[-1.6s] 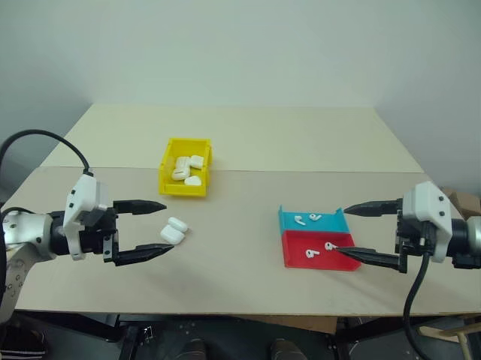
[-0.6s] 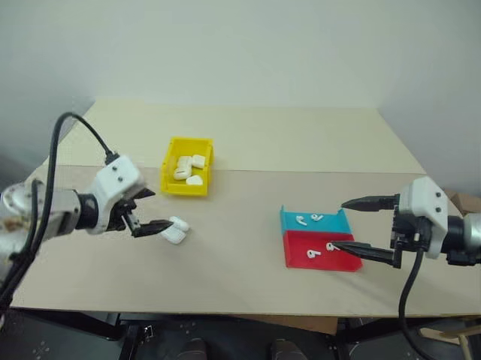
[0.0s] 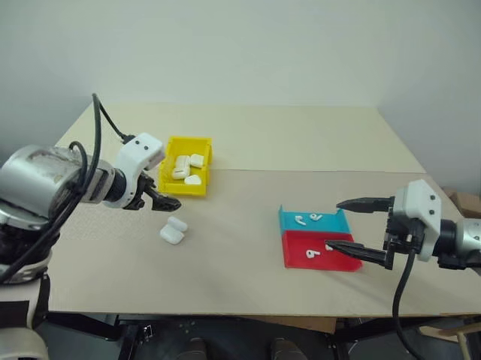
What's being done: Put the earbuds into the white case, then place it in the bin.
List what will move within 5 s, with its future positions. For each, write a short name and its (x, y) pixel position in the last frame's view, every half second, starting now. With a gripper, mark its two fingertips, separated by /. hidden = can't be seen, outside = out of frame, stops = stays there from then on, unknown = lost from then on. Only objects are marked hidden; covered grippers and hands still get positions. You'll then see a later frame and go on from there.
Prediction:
white earbud charging case: (175, 230) (175, 230) (175, 230) (177, 231) (177, 229) (181, 204) (214, 162) (224, 189) (229, 209) (230, 210) (234, 206)
white earbud: (313, 254) (313, 254) (313, 254) (313, 254) (313, 254) (313, 254) (313, 254) (313, 254) (313, 254) (313, 254) (312, 227)
left gripper: (156, 185)/(181, 205) (160, 204)/(185, 217) (164, 222)/(188, 229) (166, 229)/(190, 237) (167, 230)/(188, 238) (169, 204)/(191, 214) (207, 160)/(231, 178) (222, 181)/(238, 214) (228, 198)/(243, 236) (228, 200)/(243, 237) (232, 197)/(247, 232)
right gripper: (336, 205)/(324, 241) (336, 205)/(326, 241) (336, 204)/(328, 240) (338, 205)/(330, 242) (340, 205)/(331, 242) (337, 202)/(328, 239) (322, 207)/(315, 240) (316, 231)/(313, 253) (316, 243)/(313, 259) (313, 248)/(312, 257) (311, 222)/(309, 230)

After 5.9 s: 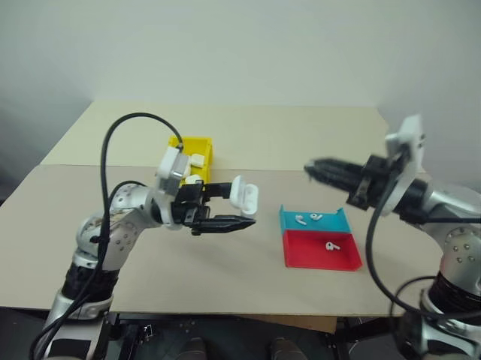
white earbud charging case: (244, 197) (258, 179) (254, 180) (253, 182) (249, 184) (247, 181) (243, 183) (237, 187) (234, 188) stops
white earbud: (310, 166) (270, 157) (266, 159) (263, 160) (255, 167) (255, 175) (250, 177) (244, 180) (240, 180) stops
left gripper: (243, 190)/(256, 221) (257, 175)/(270, 202) (252, 176)/(265, 204) (251, 177)/(264, 206) (247, 178)/(261, 209) (246, 177)/(259, 206) (241, 179)/(255, 208) (236, 182)/(251, 212) stops
right gripper: (307, 163)/(304, 168) (270, 148)/(264, 155) (265, 151)/(259, 159) (262, 151)/(256, 160) (255, 158)/(248, 167) (262, 151)/(243, 186) (277, 170)/(263, 196) (296, 193)/(288, 208) (303, 209)/(298, 217) (301, 214)/(298, 221) (298, 213)/(296, 218)

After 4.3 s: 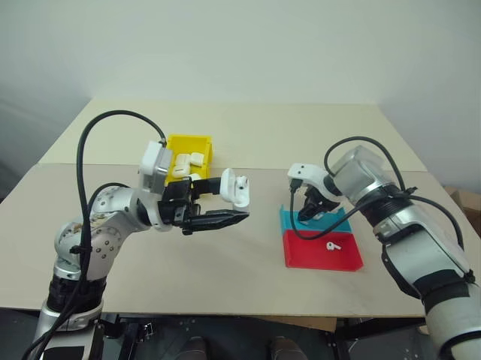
white earbud charging case: (234, 190) (234, 190) (234, 189) (234, 187) (245, 170) (245, 171) (245, 171) (245, 171) (252, 177) (269, 187) (272, 186)
white earbud: (241, 182) (240, 182) (240, 182) (240, 178) (251, 164) (251, 164) (251, 164) (251, 165) (257, 171) (273, 182) hidden
white earbud: (301, 220) (301, 220) (298, 210) (297, 175) (289, 139) (266, 152) (251, 165) (251, 174) (258, 183) (275, 192) hidden
left gripper: (234, 184)/(250, 214) (234, 184)/(250, 214) (233, 184)/(249, 214) (233, 182)/(249, 211) (243, 169)/(259, 193) (243, 169)/(259, 194) (243, 170)/(259, 195) (243, 170)/(259, 195) (250, 175)/(265, 200) (268, 182)/(281, 205) (269, 179)/(283, 201)
right gripper: (302, 212)/(298, 220) (299, 218)/(297, 223) (297, 206)/(294, 211) (295, 170)/(293, 173) (290, 130)/(286, 135) (267, 142)/(261, 151) (252, 155)/(245, 166) (254, 163)/(245, 181) (267, 168)/(258, 185) (266, 172)/(265, 175) (263, 171)/(261, 174)

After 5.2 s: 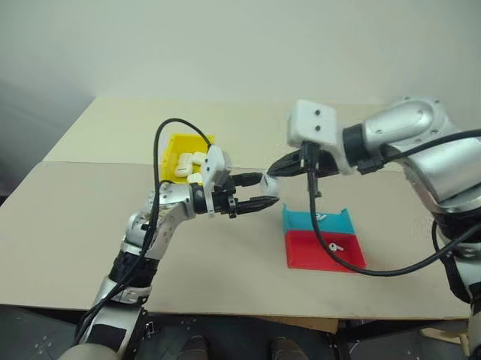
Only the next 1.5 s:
white earbud charging case: (270, 185) (223, 134) (203, 154) (193, 159)
left gripper: (265, 177)/(280, 199) (211, 133)/(237, 142) (189, 147)/(217, 149) (179, 145)/(208, 154)
right gripper: (268, 170)/(267, 173) (296, 151)/(295, 153) (286, 164)/(285, 166) (288, 174)/(286, 177)

